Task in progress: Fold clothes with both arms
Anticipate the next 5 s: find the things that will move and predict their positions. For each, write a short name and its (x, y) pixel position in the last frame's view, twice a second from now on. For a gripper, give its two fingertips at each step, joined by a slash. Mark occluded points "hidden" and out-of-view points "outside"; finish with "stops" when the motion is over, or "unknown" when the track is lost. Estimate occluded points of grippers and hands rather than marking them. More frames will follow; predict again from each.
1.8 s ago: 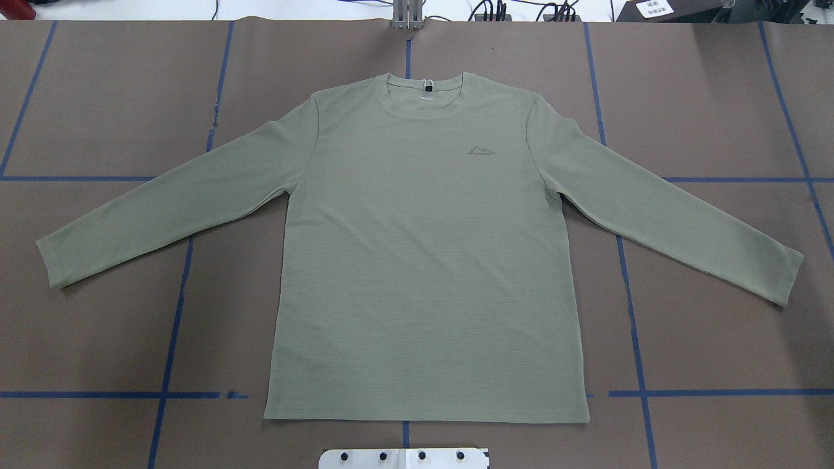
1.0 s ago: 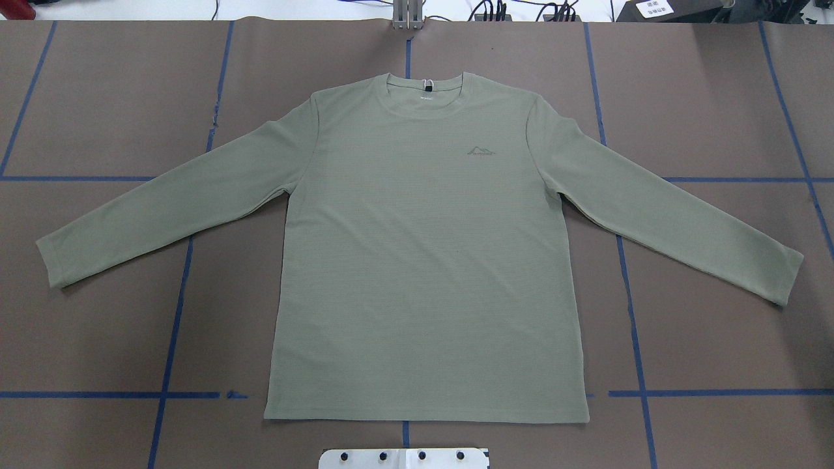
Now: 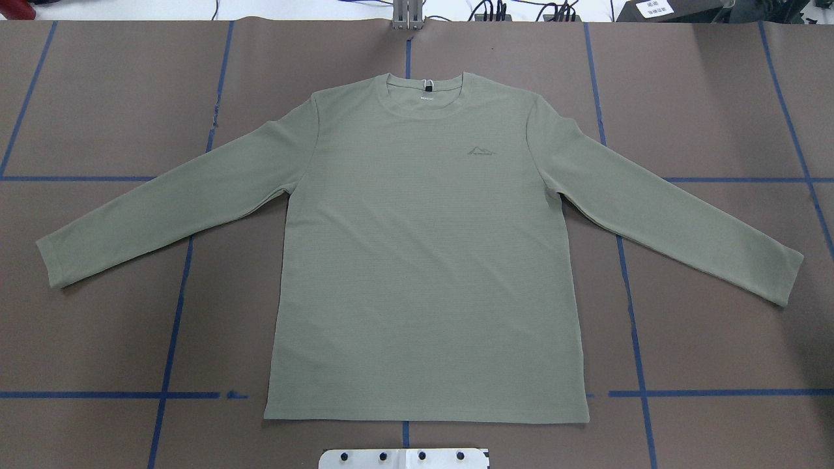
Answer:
green long-sleeve shirt: (424, 248) (424, 248) (424, 248) (424, 248) (424, 248) (424, 248) (421, 247) (414, 246) (404, 247) (393, 247) (389, 249)
robot's right gripper: outside (779, 223)/(817, 217) (772, 234)/(804, 233) (775, 253)/(807, 252) (775, 259)/(803, 258) (777, 254)/(778, 254) (748, 233)/(749, 233) (673, 154)/(674, 154) (559, 75)/(561, 75) (401, 74)/(403, 74) (340, 110)/(341, 110)

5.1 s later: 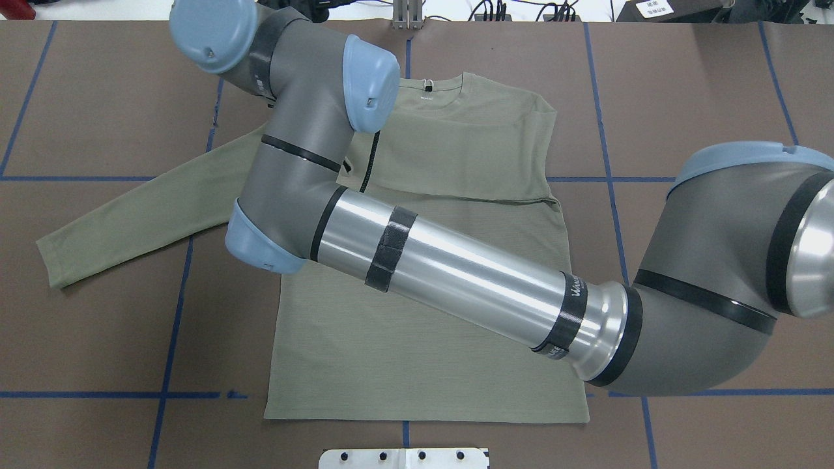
robot's left gripper: outside outside outside outside outside outside/(0, 216) outside/(32, 270) (13, 262)/(47, 290) (28, 262)/(60, 290) (39, 263)/(70, 291) (47, 268)/(70, 288)
robot's right gripper: (331, 112)/(332, 112) (307, 113)/(309, 113) (289, 111)/(323, 114) (316, 97)/(367, 101) (423, 63)/(476, 60) (562, 64)/(613, 54) (613, 87)/(663, 76) stops

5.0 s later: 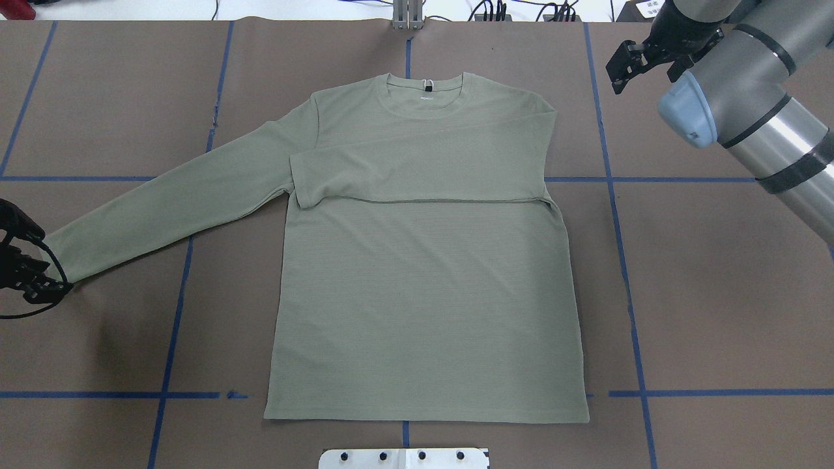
green long-sleeve shirt: (388, 249) (389, 249) (394, 248) (404, 249) (414, 249) (422, 251) stops
robot's left gripper: (46, 267)/(70, 289) (62, 276)/(63, 277) (80, 215)/(81, 216) (142, 113)/(143, 113) (258, 68)/(259, 68) (373, 76)/(374, 76) (460, 150)/(461, 150) (477, 190)/(478, 190) (495, 189)/(497, 189) (493, 194)/(515, 197) (412, 179)/(458, 190)

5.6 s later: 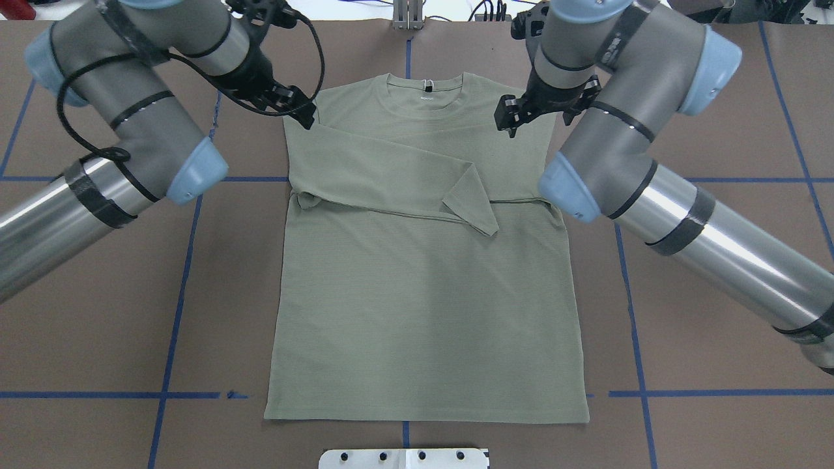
robot's left gripper: (268, 108)/(310, 124) (200, 90)/(237, 109) stops
robot's right gripper: (510, 133)/(561, 122) (434, 157)/(480, 148) (431, 182)/(461, 175) (430, 190)/(456, 184) (432, 193)/(452, 188) (434, 192)/(453, 187) (438, 193)/(456, 188) (437, 198)/(454, 193) (445, 199)/(452, 197) (478, 184)/(479, 184) (529, 167)/(530, 167)

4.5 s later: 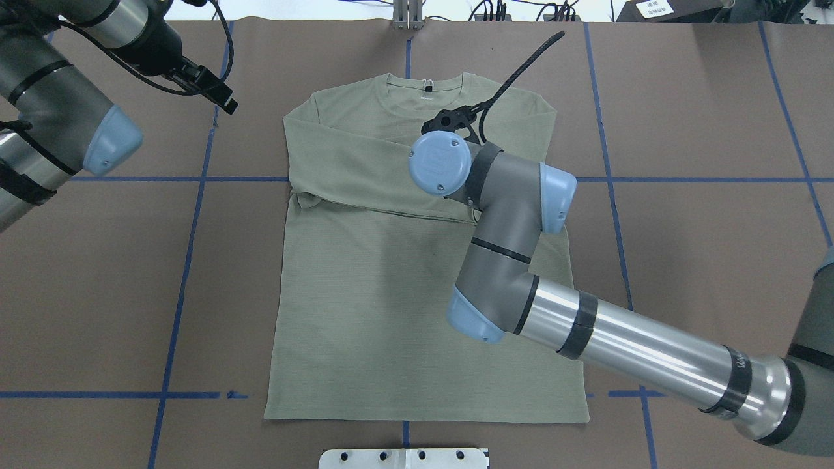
robot's left gripper: (197, 90)/(233, 109) (198, 88)/(235, 108) (196, 91)/(233, 110) (188, 96)/(227, 113) (184, 164)/(231, 172) (209, 245)/(255, 240) (225, 312)/(268, 298) (243, 341)/(283, 322) (249, 370)/(289, 352) (249, 395)/(290, 379) (260, 411)/(299, 397)
robot's right gripper: (484, 182)/(485, 182) (531, 167)/(532, 166) (538, 165)/(539, 164) (503, 165)/(537, 154) (523, 196)/(573, 199) (542, 252)/(590, 271) (557, 297)/(599, 323) (557, 313)/(595, 342) (560, 329)/(597, 357) stops

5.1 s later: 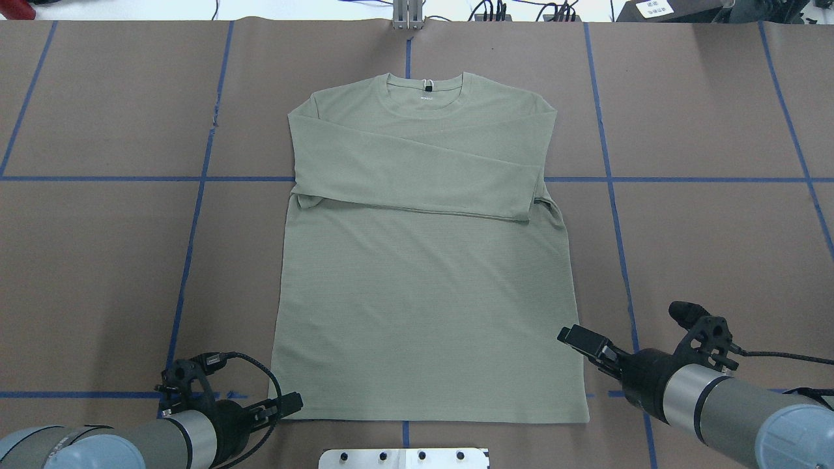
robot's left gripper: (264, 412)/(300, 399) (265, 412)/(299, 400) (265, 412)/(297, 401) (272, 411)/(294, 403) (274, 410)/(288, 405) (279, 405)/(281, 405) (290, 390)/(291, 390) (291, 383)/(292, 383) stops
robot's right gripper: (560, 334)/(598, 361) (560, 333)/(598, 361) (560, 334)/(598, 361) (560, 334)/(597, 362) (560, 336)/(597, 363) (561, 342)/(599, 369) (574, 368)/(614, 392) (572, 390)/(607, 409) (571, 408)/(605, 423) (572, 413)/(598, 424) (571, 418)/(598, 429)

